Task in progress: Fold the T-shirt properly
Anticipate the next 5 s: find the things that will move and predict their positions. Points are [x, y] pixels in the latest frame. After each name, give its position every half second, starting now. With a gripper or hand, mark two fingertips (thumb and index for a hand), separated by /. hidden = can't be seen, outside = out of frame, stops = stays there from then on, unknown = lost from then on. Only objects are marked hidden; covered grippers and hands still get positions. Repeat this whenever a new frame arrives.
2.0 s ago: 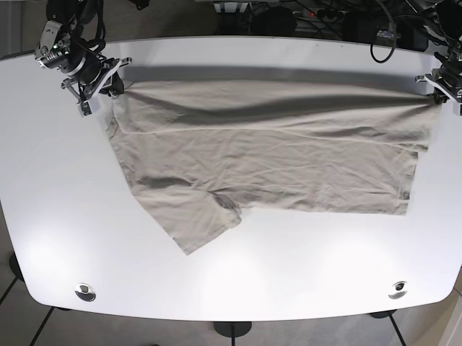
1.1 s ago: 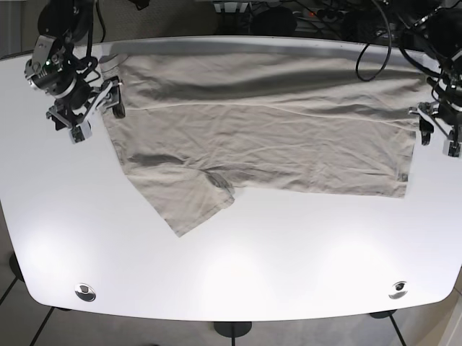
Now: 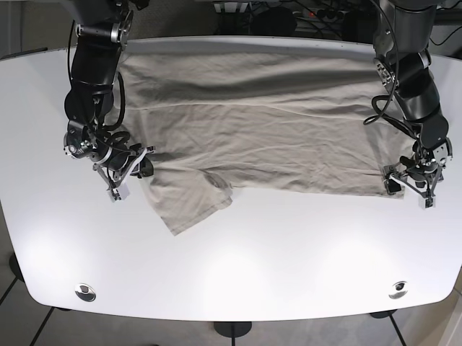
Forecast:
beige T-shirt: [256, 128] [256, 128] [264, 131] [266, 113] [258, 104] [256, 102] [256, 102] [256, 101] [256, 101] [255, 125] [253, 139]
robot's left gripper: [419, 192]/[394, 197] [389, 201]/[388, 201] [410, 201]/[409, 201] [428, 140]/[427, 140] [442, 109]/[417, 105] [396, 116]/[372, 107] [410, 100]/[388, 97] [410, 102]/[388, 99] [412, 103]/[390, 101] [413, 118]/[392, 117] [429, 130]/[405, 134]
robot's right gripper: [148, 173]/[145, 174] [147, 174]/[145, 174] [136, 197]/[133, 198] [118, 134]/[115, 135] [130, 98]/[106, 106] [152, 145]/[124, 154] [146, 141]/[145, 141] [132, 117]/[130, 117] [141, 106]/[121, 111] [152, 118]/[146, 120] [143, 132]/[137, 133]

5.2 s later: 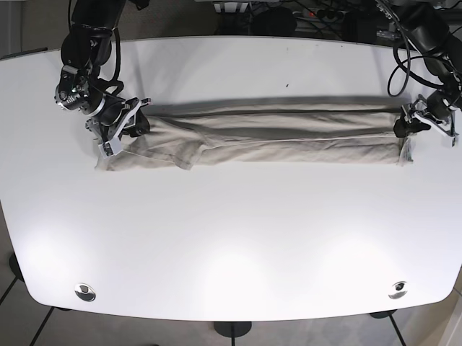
beige T-shirt: [253, 138] [255, 140] [232, 142] [216, 142] [217, 141] [218, 141] [218, 141] [219, 143] [225, 148] [231, 153] [240, 152]
robot's left gripper: [421, 130]/[401, 135] [402, 136]/[399, 137] [323, 153]/[320, 151] [273, 155]/[260, 149] [268, 176]/[248, 165] [321, 156]/[315, 153] [321, 147]/[316, 145] [314, 147]/[309, 146] [284, 154]/[279, 153] [278, 156]/[273, 155] [281, 158]/[276, 157]
robot's right gripper: [143, 132]/[137, 133] [147, 132]/[140, 134] [147, 132]/[141, 134] [147, 133]/[141, 134] [136, 149]/[129, 151] [95, 147]/[75, 139] [124, 149]/[107, 142] [110, 157]/[108, 157] [202, 158]/[200, 159] [252, 165]/[250, 166] [265, 168]/[247, 172]

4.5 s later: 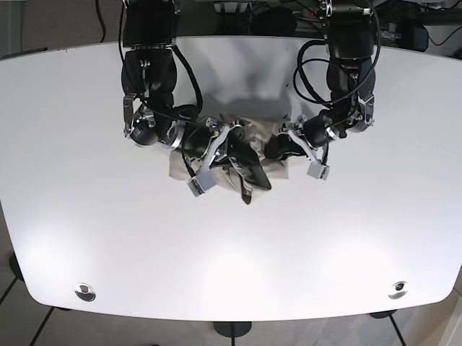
beige T-shirt: [231, 153] [240, 152] [245, 152] [245, 152] [246, 151] [247, 150] [249, 148] [250, 148] [255, 152] [263, 160] [285, 166]
robot's left gripper: [278, 156]/[273, 155] [281, 158]/[276, 157] [376, 155]/[371, 154] [357, 137]/[351, 135] [364, 133]/[358, 130] [364, 132]/[357, 130] [363, 127]/[357, 125] [329, 150]/[323, 146] [287, 143]/[282, 140] [295, 199]/[290, 197] [288, 229]/[266, 222]
robot's right gripper: [252, 165]/[250, 166] [265, 168]/[247, 172] [269, 145]/[250, 156] [288, 156]/[268, 171] [295, 149]/[292, 151] [289, 145]/[279, 155] [295, 149]/[290, 153] [279, 167]/[259, 181] [205, 173]/[199, 175] [210, 150]/[204, 152] [237, 131]/[231, 134]

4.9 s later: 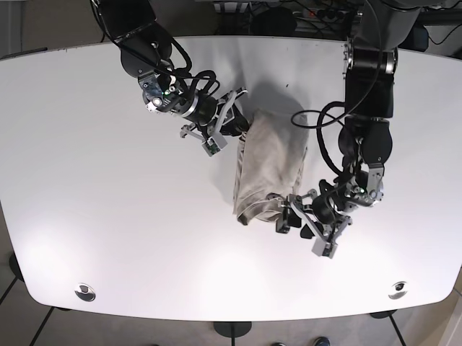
beige T-shirt: [270, 166] [345, 165] [420, 164] [453, 132] [455, 128] [455, 128] [455, 128] [455, 128] [450, 215] [448, 257] hidden
human hand: outside outside outside outside outside outside [441, 296]/[446, 291] [455, 200]/[461, 189] [461, 259]/[461, 241] [458, 254]/[461, 249] outside
robot's left gripper: [304, 241]/[283, 235] [279, 186]/[257, 178] [431, 163]/[414, 159] outside/[449, 157] [358, 205]/[338, 188] [313, 170]/[288, 157] [334, 157]/[304, 148] [355, 158]/[324, 151] [394, 134]/[365, 134] stops
robot's right gripper: [244, 131]/[238, 135] [212, 152]/[206, 154] [208, 161]/[202, 163] [211, 160]/[205, 162] [179, 153]/[172, 155] [181, 134]/[173, 137] [183, 132]/[176, 135] [241, 179]/[212, 198] [279, 182]/[252, 194] [297, 143]/[276, 169] [297, 149]/[278, 173]

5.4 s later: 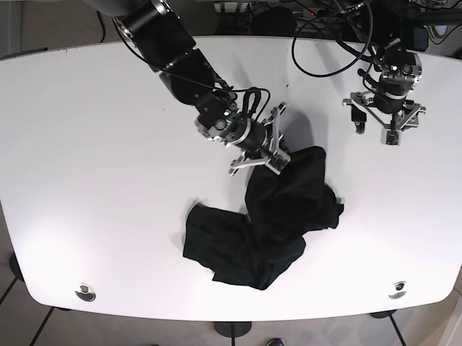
black T-shirt: [267, 222] [248, 253] [228, 284] [219, 281] [217, 270] [213, 270] [210, 270] [214, 270] [240, 271] [293, 283] [273, 210]
robot's left gripper: [394, 140]/[366, 138] [386, 139]/[357, 132] [381, 152]/[356, 145] [348, 180]/[317, 162] [321, 202]/[295, 187] [291, 210]/[267, 195] [261, 208]/[241, 196] [251, 198]/[250, 198] [359, 270]/[359, 270] [458, 332]/[457, 332] [422, 193]/[421, 193]
robot's right gripper: [284, 155]/[281, 158] [238, 263]/[234, 266] outside outside outside outside outside outside outside outside [153, 191]/[150, 191]

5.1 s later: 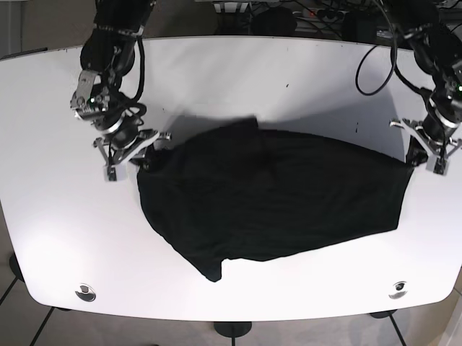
black T-shirt: [266, 192] [264, 164] [264, 164] [264, 164] [265, 165] [264, 163] [258, 144] [258, 143] [258, 144] [257, 145] [249, 193]
robot's left gripper: [415, 171]/[414, 170] [414, 114]/[413, 114] [414, 115]/[413, 115] [413, 115]/[413, 115] [413, 115]/[412, 115] [416, 127]/[416, 127] [428, 132]/[427, 132] [427, 131]/[427, 131] [427, 131]/[426, 131] [419, 133]/[418, 133] [378, 252]/[377, 252]
robot's right gripper: [151, 170]/[148, 170] [157, 119]/[143, 121] [157, 106]/[124, 117] [190, 88]/[160, 95] [207, 123]/[186, 120] [189, 113]/[187, 113] [161, 54]/[159, 54] [165, 58]/[152, 58] [162, 70]/[150, 70] [157, 71]/[156, 71] [123, 185]/[121, 185]

